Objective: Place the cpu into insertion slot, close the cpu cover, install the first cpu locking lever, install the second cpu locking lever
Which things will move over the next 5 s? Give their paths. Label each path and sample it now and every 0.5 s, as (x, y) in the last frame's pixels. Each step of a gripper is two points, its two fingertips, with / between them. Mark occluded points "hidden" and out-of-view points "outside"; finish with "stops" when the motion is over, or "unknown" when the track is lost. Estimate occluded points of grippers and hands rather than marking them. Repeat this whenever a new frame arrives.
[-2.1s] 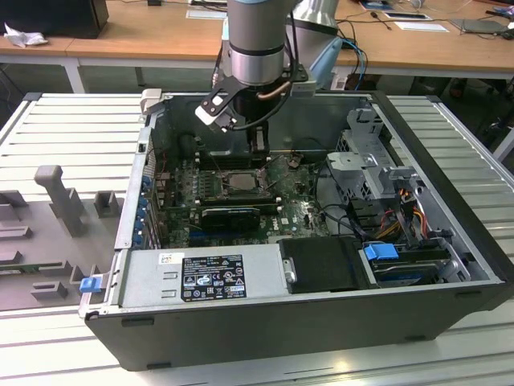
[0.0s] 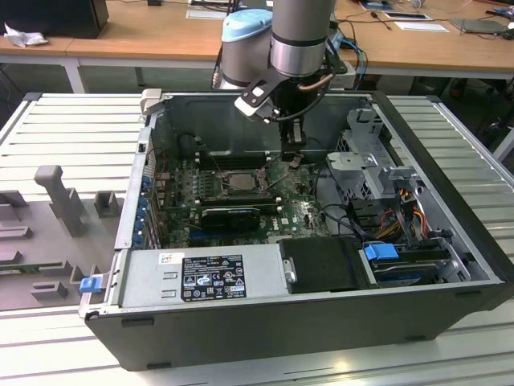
metal CPU socket cover: (274, 171) (274, 171) (274, 171) (273, 171) (271, 170) (270, 169) (268, 169) (266, 168) (265, 167) (262, 167) (257, 168)
gripper: (289, 161)/(289, 161) (295, 161)/(295, 161) (296, 165)/(296, 165) (291, 165)/(291, 165) (289, 165)/(288, 165) (287, 166)/(287, 165) (286, 166)/(286, 165) (285, 166)/(285, 165) (281, 166)/(281, 165) (276, 166)/(276, 166) (268, 166)/(268, 166)

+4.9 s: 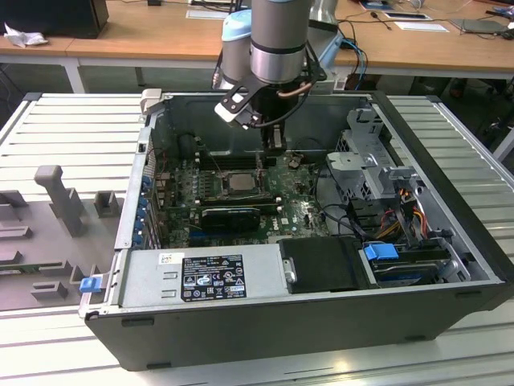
metal CPU socket cover: (259, 166) (249, 176) (243, 181) stops
gripper: (270, 166)/(270, 166) (264, 168)/(264, 168) (259, 173)/(258, 172) (248, 175)/(248, 175) (243, 175)/(243, 175) (242, 175)/(242, 175) (242, 166)/(242, 166) (243, 158)/(243, 158) stops

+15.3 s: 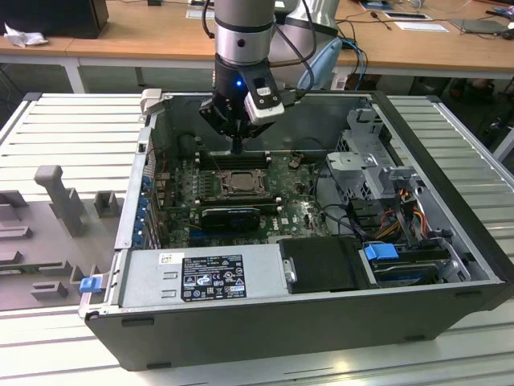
metal CPU locking lever: (214, 161) (214, 161) (214, 161) (214, 161) (214, 161) (214, 161) (214, 161) (216, 161) (221, 160) (226, 159) (235, 163)
gripper: (237, 153)/(237, 153) (237, 153)/(237, 153) (228, 154)/(228, 154) (216, 155)/(215, 155) (202, 157)/(202, 157) (199, 158)/(199, 158) (199, 155)/(199, 155) (199, 152)/(199, 152) (204, 151)/(204, 151) (222, 151)/(222, 151) (228, 152)/(227, 152)

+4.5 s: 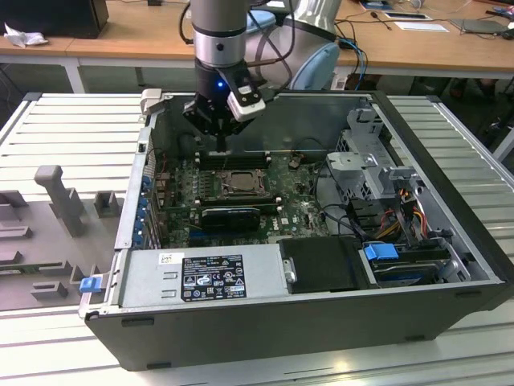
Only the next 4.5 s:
metal CPU locking lever: (226, 159) (235, 163) stops
gripper: (222, 151)/(222, 151) (228, 152)/(227, 152) (228, 152)/(228, 152) (229, 152)/(228, 153) (230, 153)/(229, 153) stops

